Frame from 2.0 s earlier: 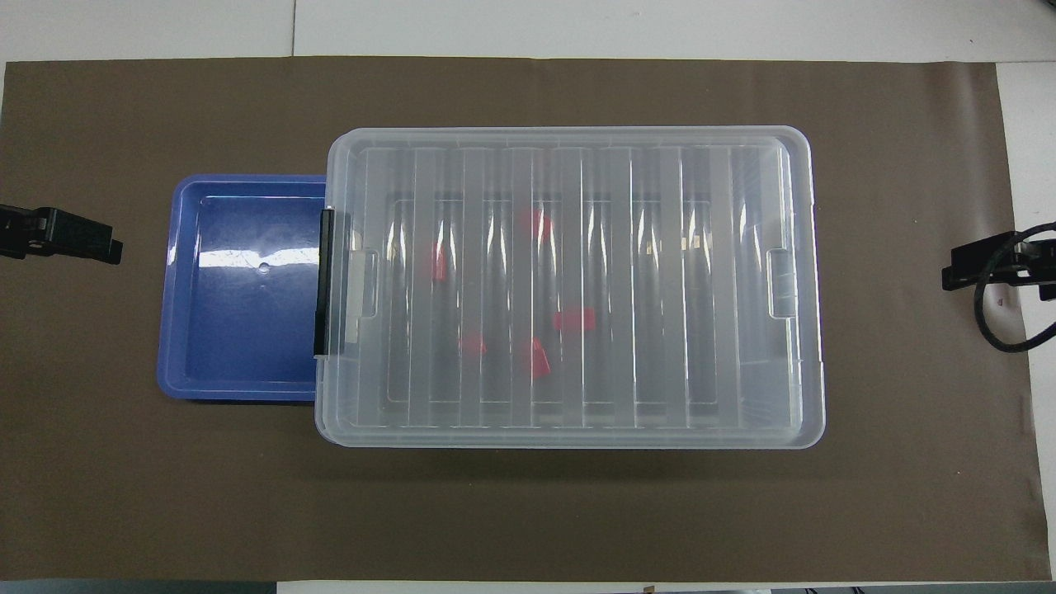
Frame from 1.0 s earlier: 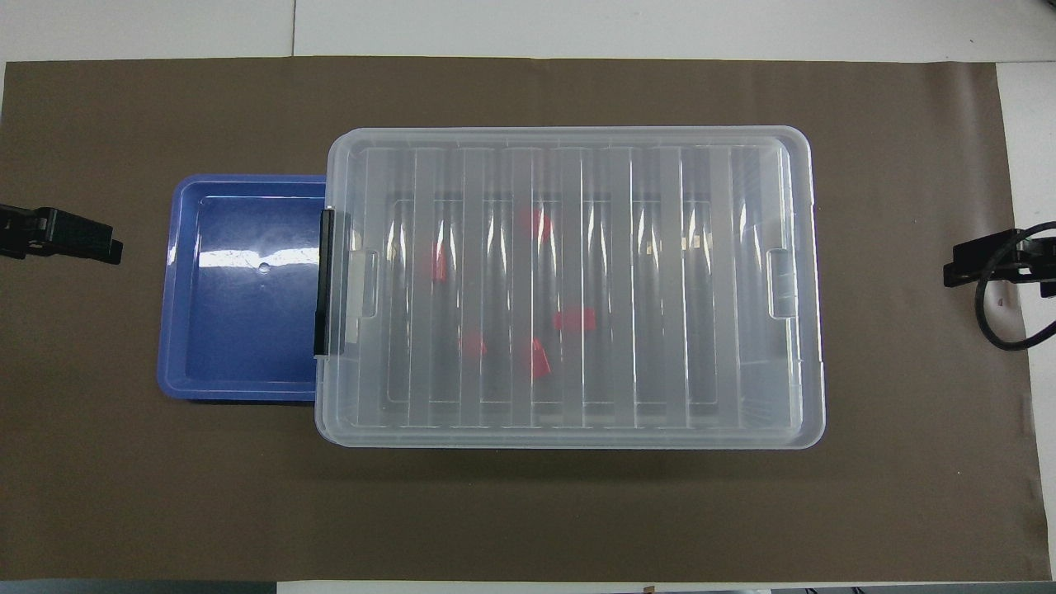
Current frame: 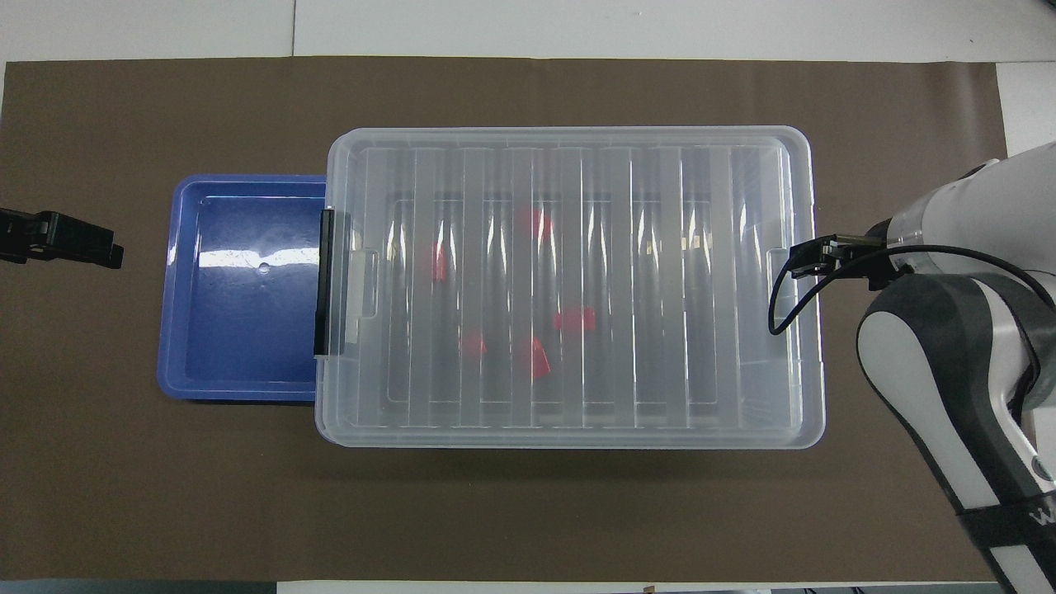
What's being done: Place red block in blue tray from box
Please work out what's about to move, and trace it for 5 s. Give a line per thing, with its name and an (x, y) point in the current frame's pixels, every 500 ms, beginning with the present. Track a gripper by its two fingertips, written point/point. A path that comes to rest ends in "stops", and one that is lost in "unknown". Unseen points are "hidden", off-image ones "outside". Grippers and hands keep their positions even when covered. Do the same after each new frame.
clear plastic lid: (571, 285) (602, 285) (633, 286) (688, 289) (722, 289) (730, 289) (738, 289) stops
robot's left gripper: (109, 256)/(18, 252) (109, 259)/(19, 256) (108, 260)/(18, 256) (119, 262)/(29, 256) (245, 271)/(157, 260) (355, 286)/(275, 273) (432, 294)/(363, 284) (457, 287)/(395, 280) (468, 278)/(411, 273) (467, 280)/(413, 275) (444, 275)/(424, 272)
robot's right gripper: (869, 281)/(799, 270) (892, 285)/(824, 277) (931, 285)/(862, 279) (999, 290)/(930, 287) (1027, 294)/(958, 293) (1039, 297)/(970, 296) (1051, 282)/(978, 284) outside/(995, 271) (1047, 291)/(962, 292) stops

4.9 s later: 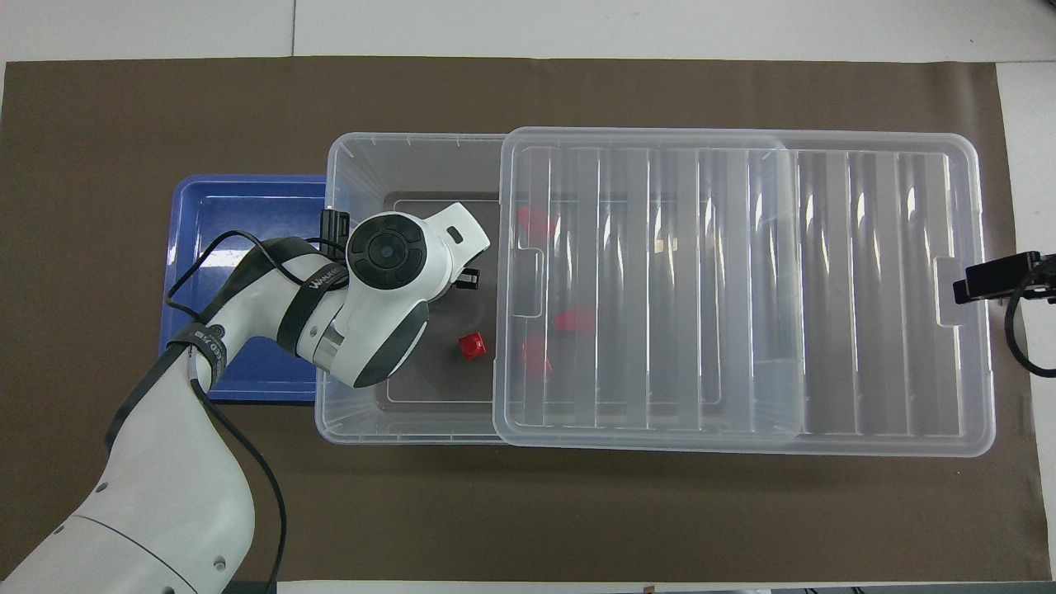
clear plastic lid: (742, 289) (742, 289) (742, 289) (742, 289) (742, 289) (742, 289) (742, 289) (730, 288) (690, 286) (625, 285) (599, 285)
red block: hidden hidden hidden hidden (222, 253) (243, 263) (259, 264) stops
robot's left gripper: (445, 276)/(424, 273) (435, 269)/(413, 266) (396, 278)/(370, 275) (305, 278)/(277, 280) (225, 278)/(200, 278) (254, 281)/(232, 280) (266, 280)/(238, 279) (271, 269)/(210, 268) (226, 256)/(152, 259) (133, 252)/(46, 257) (73, 263)/outside
robot's right gripper: (1048, 292)/(963, 292) (1048, 292)/(963, 292) (1051, 290)/(965, 290) outside/(973, 279) (1048, 276)/(1031, 276) (1032, 285)/(1032, 285) (989, 281)/(988, 281) (969, 281)/(969, 281) (914, 275)/(913, 275) (858, 272)/(857, 272) (840, 274)/(839, 274)

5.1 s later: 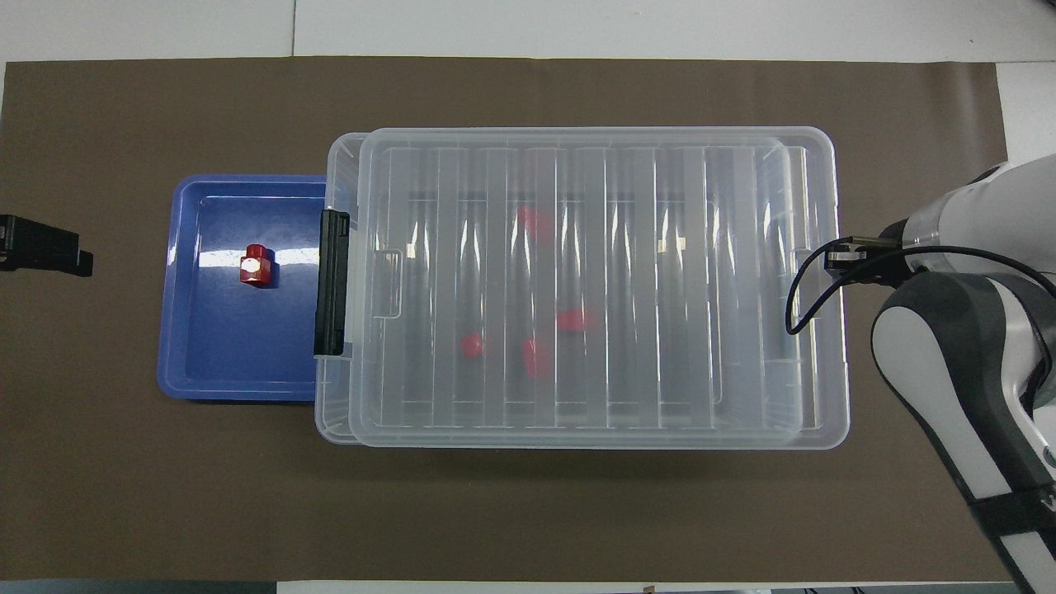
clear plastic lid: (597, 285) (585, 287) (579, 287) stops
robot's right gripper: (839, 274)/(838, 274) (828, 275)/(827, 275) (823, 276)/(823, 276) (821, 277)/(820, 277) (821, 277)/(820, 277) (823, 277)/(823, 277) (917, 280)/(917, 280) (1034, 297)/(976, 288) outside/(987, 275) outside/(971, 269) outside/(976, 270)

